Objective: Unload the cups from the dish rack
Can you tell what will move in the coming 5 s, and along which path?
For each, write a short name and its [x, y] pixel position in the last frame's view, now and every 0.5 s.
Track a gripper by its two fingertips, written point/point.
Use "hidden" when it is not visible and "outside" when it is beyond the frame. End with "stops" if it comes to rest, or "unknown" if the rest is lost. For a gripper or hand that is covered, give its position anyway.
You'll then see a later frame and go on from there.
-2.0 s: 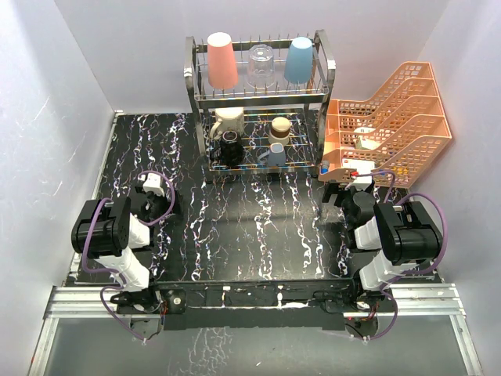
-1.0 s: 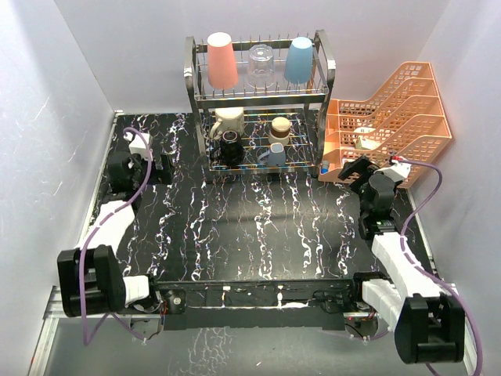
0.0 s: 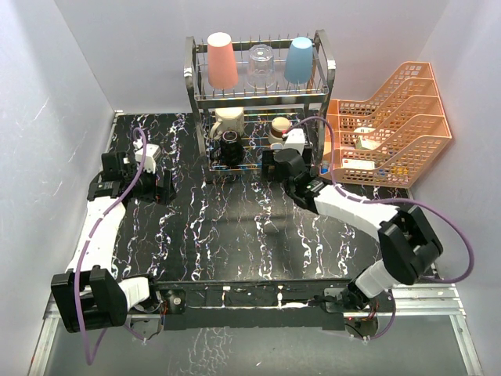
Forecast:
small grey-blue mug: [275, 155] [275, 155] [275, 155] [275, 155] [271, 155] [261, 158] [236, 188] [220, 196] [205, 194] [194, 192] [190, 188]
robot's left gripper: [153, 189]/[177, 195] [158, 186]/[180, 193] [159, 183]/[181, 190] [162, 183]/[182, 191] [165, 184]/[184, 193] [167, 176]/[185, 186] [170, 189]/[183, 211] [177, 178]/[190, 208] [187, 178]/[199, 204] [193, 185]/[195, 189] [186, 184]/[187, 185]
robot's right gripper: [267, 164]/[295, 164] [269, 160]/[294, 156] [267, 164]/[290, 156] [264, 161]/[283, 154] [264, 161]/[280, 154] [257, 157]/[274, 150] [230, 196]/[245, 191] [213, 193]/[222, 199] [200, 192]/[206, 203] [191, 188]/[192, 202] [205, 186]/[213, 204]

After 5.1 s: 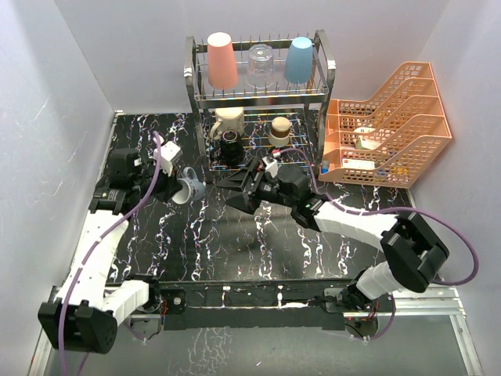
small grey-blue mug: [189, 187] [175, 181] [173, 168] [175, 164] stops
black mug with cream interior: [229, 149] [229, 149] [229, 149] [229, 149] [229, 149] [229, 148] [229, 147] [230, 148] [231, 151] [238, 149] [240, 165]
robot's left gripper: [180, 184]/[182, 186] [167, 180]/[169, 180] [164, 169]/[165, 170] [164, 164]/[171, 165] [151, 153]/[171, 156] [155, 166]/[174, 176] [164, 173]/[178, 185] [167, 175]/[180, 188] [168, 181]/[181, 198] [170, 172]/[183, 192] [186, 172]/[197, 198]
robot's right gripper: [217, 184]/[225, 202] [243, 191]/[261, 201] [257, 189]/[280, 195] [252, 171]/[277, 168] [234, 159]/[256, 147] [229, 160]/[248, 146] [224, 157]/[242, 143] [223, 155]/[237, 143] [226, 160]/[241, 147] [231, 156]/[247, 143] [232, 174]/[245, 168]

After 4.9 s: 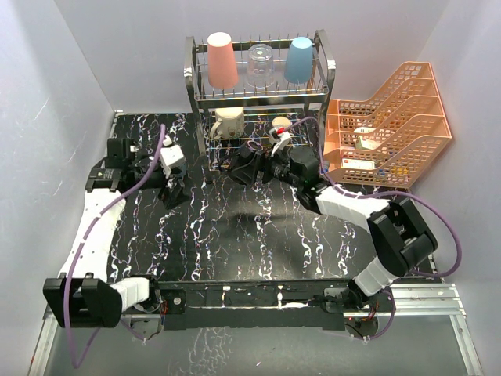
black mug with cream interior: [243, 163] [225, 176] [210, 185] [205, 188] [203, 184] [151, 178] [144, 183] [143, 172] stops
robot's left gripper: [182, 172]/[193, 197] [190, 171]/[202, 195] [194, 175]/[203, 188] [196, 176]/[197, 178] [192, 174]/[193, 175] [137, 178]/[139, 178] [132, 179]/[134, 180] [127, 165]/[142, 168] [122, 143]/[146, 146] [144, 166]/[163, 169] [155, 179]/[169, 191]
robot's right gripper: [233, 171]/[247, 163] [219, 180]/[224, 186] [204, 183]/[202, 196] [199, 181]/[193, 198] [210, 179]/[211, 195] [245, 186]/[263, 197] [269, 163]/[294, 171] [268, 141]/[294, 144] [273, 134]/[298, 135] [270, 132]/[291, 133] [266, 135]/[285, 135]

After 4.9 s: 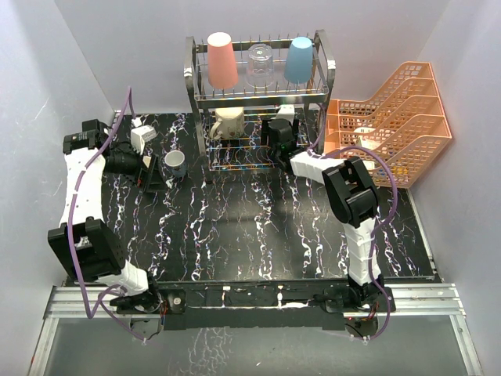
cream cup with brown band: hidden [265, 144] [246, 166] [217, 189] [201, 201] [197, 199] [181, 198] [176, 197] stops
robot's left gripper: [154, 178]/[168, 188] [160, 179]/[173, 196] [167, 178]/[180, 201] [182, 173]/[192, 197] [187, 187]/[190, 193] [188, 190]/[189, 191] [170, 192]/[171, 192] [166, 192]/[167, 193] [157, 172]/[174, 183] [146, 168]/[168, 178] [151, 175]/[172, 184]
robot's right gripper: [268, 132]/[286, 133] [257, 145]/[276, 145] [241, 164]/[256, 169] [217, 183]/[222, 197] [202, 190]/[203, 208] [200, 190]/[201, 215] [239, 206]/[251, 225] [263, 176]/[286, 185] [262, 161]/[286, 164] [239, 139]/[263, 136] [216, 137]/[238, 138]

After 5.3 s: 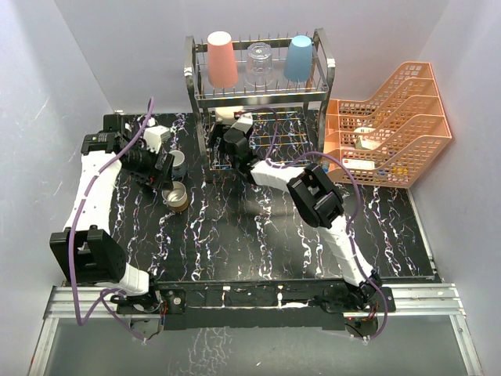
large cream mug with green interior: [229, 120] [229, 115] [235, 115] [241, 115] [241, 115] [242, 120] [246, 134] [246, 146] [246, 154] [250, 168] [243, 175]
robot's left gripper: [152, 178]/[172, 188] [153, 180]/[174, 189] [154, 179]/[174, 189] [154, 179]/[174, 189] [154, 179]/[174, 189] [156, 177]/[176, 189] [169, 180]/[184, 199] [190, 171]/[201, 197] [205, 167]/[213, 191] [216, 167]/[225, 192] [218, 179]/[232, 202]
robot's right gripper: [212, 134]/[232, 136] [213, 127]/[226, 131] [236, 134]/[244, 136] [242, 132]/[259, 131] [241, 130]/[254, 127] [246, 132]/[249, 131] [249, 146]/[253, 146] [248, 150]/[251, 151] [245, 148]/[247, 150] [245, 159]/[246, 162] [235, 159]/[236, 162]

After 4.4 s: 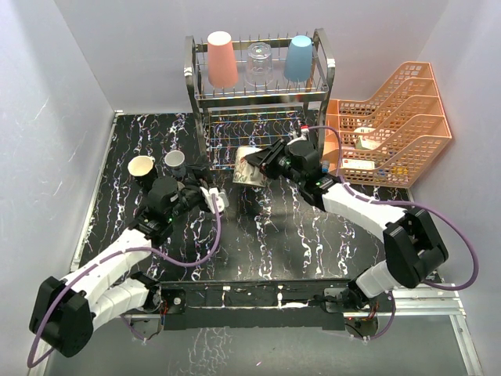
large cream mug with green interior: [251, 167] [244, 174] [238, 180] [234, 181] [229, 197] [225, 221] [224, 210] [223, 201] stops
robot's left gripper: [212, 163]/[222, 188] [220, 178]/[233, 203] [216, 173]/[232, 190] [217, 170]/[219, 172] [217, 188]/[219, 191] [218, 205]/[218, 208] [217, 193]/[217, 195] [216, 173]/[218, 184] [218, 154]/[224, 180] [193, 157]/[209, 181] [187, 161]/[206, 183]
robot's right gripper: [246, 157]/[248, 160] [236, 159]/[237, 163] [227, 160]/[228, 164] [232, 154]/[231, 158] [240, 185]/[239, 193] [242, 203]/[244, 220] [259, 213]/[264, 232] [263, 199]/[279, 214] [270, 139]/[299, 143] [284, 46]/[319, 48] [287, 51]/[318, 52]

